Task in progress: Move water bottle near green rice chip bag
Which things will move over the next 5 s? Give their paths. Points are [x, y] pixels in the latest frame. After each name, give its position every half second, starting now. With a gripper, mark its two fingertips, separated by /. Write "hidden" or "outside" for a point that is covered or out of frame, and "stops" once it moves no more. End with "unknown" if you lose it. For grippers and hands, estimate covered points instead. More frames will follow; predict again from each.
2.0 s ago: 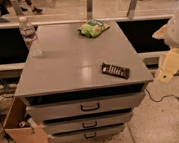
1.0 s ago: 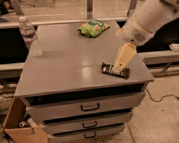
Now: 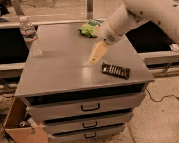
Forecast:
clear plastic water bottle: [31, 38] [31, 38] [31, 38] [31, 38] [31, 38] [32, 38] [35, 37] [47, 28] [61, 21] [75, 13] [95, 5]
robot gripper with yellow fingers: [90, 65]/[94, 33] [68, 61]/[75, 33] [50, 59]/[59, 34] [36, 57]/[46, 34] [28, 54]/[38, 34] [24, 50]/[33, 34] [29, 44]/[35, 35] [42, 37]/[47, 27] [56, 29]/[61, 19] [69, 22]/[75, 11] [88, 11]/[96, 2]

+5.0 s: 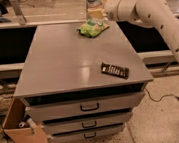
clear plastic water bottle: [95, 5] [108, 3] [116, 6] [116, 11] [114, 16] [111, 17] [107, 18] [107, 19] [107, 20] [104, 20] [105, 20]
robot gripper with yellow fingers: [88, 11]/[96, 2] [101, 8]/[110, 1] [109, 11]/[120, 4] [109, 16]/[120, 10] [107, 21]/[117, 16] [103, 22]/[114, 18] [100, 23]/[110, 19] [99, 24]/[110, 20] [96, 25]/[111, 20] [94, 27]/[108, 20] [95, 27]/[108, 20]

